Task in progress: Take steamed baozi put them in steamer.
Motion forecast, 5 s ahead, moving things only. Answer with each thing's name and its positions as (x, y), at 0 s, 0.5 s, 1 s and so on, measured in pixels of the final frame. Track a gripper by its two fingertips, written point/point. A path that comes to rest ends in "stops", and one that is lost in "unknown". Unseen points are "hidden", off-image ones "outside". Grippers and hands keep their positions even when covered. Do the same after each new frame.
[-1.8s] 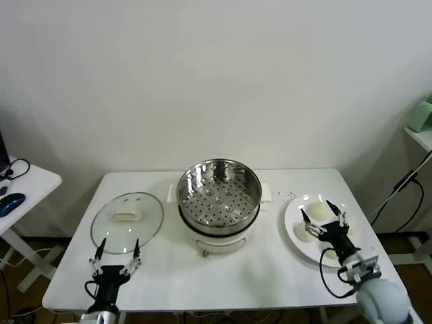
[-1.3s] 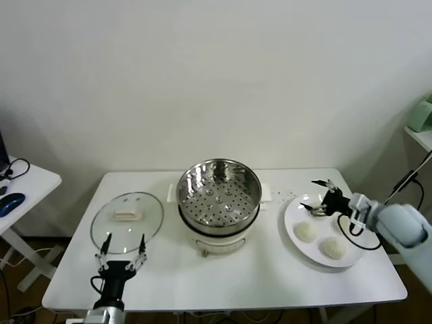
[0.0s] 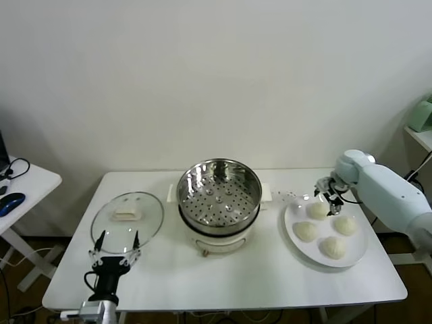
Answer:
white baozi: (319, 211) (319, 211) (317, 211) (308, 197) (282, 171) (244, 163) (227, 175) (225, 183) stops
robot's left gripper: (102, 234)/(134, 233) (102, 233)/(134, 233) (102, 235)/(134, 234) (101, 236)/(133, 235) (99, 238)/(131, 237) (96, 240)/(129, 240) (100, 237)/(132, 237) (101, 237)/(133, 237) (102, 238)/(133, 237) (101, 234)/(133, 233) (106, 226)/(138, 226)
robot's right gripper: (315, 200)/(327, 219) (315, 203)/(326, 222) (315, 205)/(322, 218) (302, 186)/(312, 198) (263, 157)/(278, 166) (224, 164)/(241, 167) (216, 177)/(233, 179) (216, 184)/(233, 185) (214, 182)/(238, 182) (231, 161)/(256, 167) (284, 172)/(298, 196)

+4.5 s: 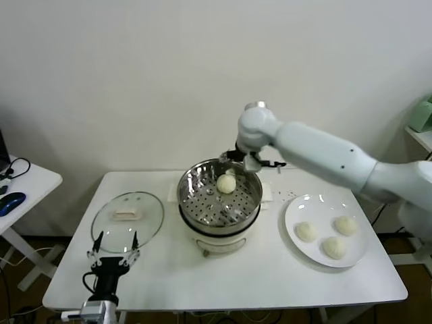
white baozi: (306, 232) (306, 232) (306, 232) (306, 232) (306, 232) (304, 225) (302, 214) (280, 169) (239, 168) (212, 189) (202, 196)
robot's left gripper: (101, 234)/(133, 233) (106, 226)/(138, 226) (107, 228)/(139, 228) (102, 233)/(135, 232) (102, 230)/(134, 229) (101, 229)/(133, 228) (99, 229)/(132, 228) (100, 225)/(133, 225) (100, 222)/(133, 221) (100, 222)/(134, 221) (97, 227)/(131, 225)
robot's right gripper: (231, 161)/(256, 167) (284, 172)/(298, 196) (311, 213)/(319, 237) (304, 219)/(311, 242) (299, 222)/(305, 244) (300, 223)/(305, 242) (295, 199)/(297, 217) (267, 159)/(269, 177) (226, 168)/(228, 186) (202, 187)/(204, 205) (198, 190)/(200, 208)

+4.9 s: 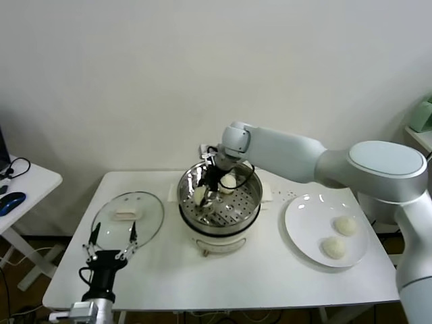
white baozi: (333, 248) (333, 248) (333, 248) (333, 248) (333, 248) (333, 248) (333, 248) (333, 248) (331, 243) (326, 232) (292, 179)
robot's right gripper: (198, 190)/(200, 208) (198, 190)/(200, 211) (206, 181)/(211, 203) (261, 168)/(271, 192) (314, 199)/(326, 223) (333, 227)/(346, 252) (329, 236)/(343, 260) (326, 237)/(340, 261) (327, 240)/(338, 259) (316, 220)/(328, 238) (281, 162)/(301, 172)

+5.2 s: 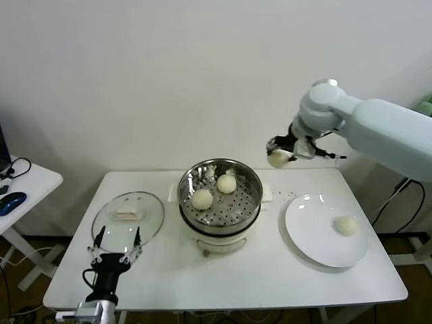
white baozi: (278, 158) (245, 183) (219, 206) (223, 215) (227, 215) (231, 215) stops
robot's left gripper: (103, 229)/(136, 229) (102, 230)/(135, 231) (105, 231)/(137, 232) (108, 231)/(140, 232) (110, 229)/(143, 231) (113, 227)/(145, 228) (112, 225)/(144, 227) (111, 220)/(143, 223) stops
robot's right gripper: (263, 157)/(285, 163) (220, 183)/(242, 181) (205, 213)/(227, 206) (214, 221)/(235, 213) (219, 223)/(241, 215) (217, 222)/(242, 214) (223, 193)/(249, 191) (280, 173)/(297, 196) (336, 195)/(343, 220) (352, 212)/(360, 235) (349, 214)/(356, 236)

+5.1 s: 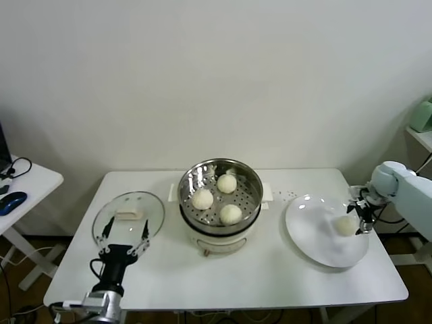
white baozi: (345, 225) (345, 225) (337, 214) (330, 202) (322, 191) (278, 175) (238, 169) (244, 187) (247, 192) stops
robot's left gripper: (111, 220)/(144, 222) (112, 219)/(144, 222) (111, 219)/(143, 221) (111, 219)/(143, 221) (113, 217)/(145, 219) (121, 210)/(154, 213) (127, 207)/(160, 211) (128, 209)/(161, 213) (130, 208)/(162, 213) (132, 208)/(164, 213) (136, 205)/(168, 210)
robot's right gripper: (347, 214)/(354, 236) (344, 217)/(351, 238) (343, 218)/(349, 236) (343, 216)/(347, 233) (320, 185)/(320, 201) (275, 155)/(275, 172) (240, 164)/(240, 180) (244, 182)/(244, 198) (247, 187)/(248, 203) (246, 185)/(247, 205) (245, 180)/(246, 200)

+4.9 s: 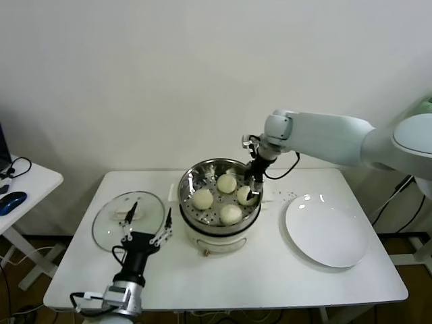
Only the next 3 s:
robot's left gripper: (134, 206)/(167, 211) (135, 206)/(168, 211) (126, 203)/(158, 207) (121, 206)/(153, 209) (119, 207)/(151, 210) (119, 209)/(149, 212) (113, 209)/(143, 211)
robot's right gripper: (245, 182)/(246, 202) (249, 167)/(251, 188) (259, 146)/(257, 169) (277, 136)/(265, 158) (301, 146)/(279, 161) (318, 196)/(292, 203) (321, 219)/(295, 222)

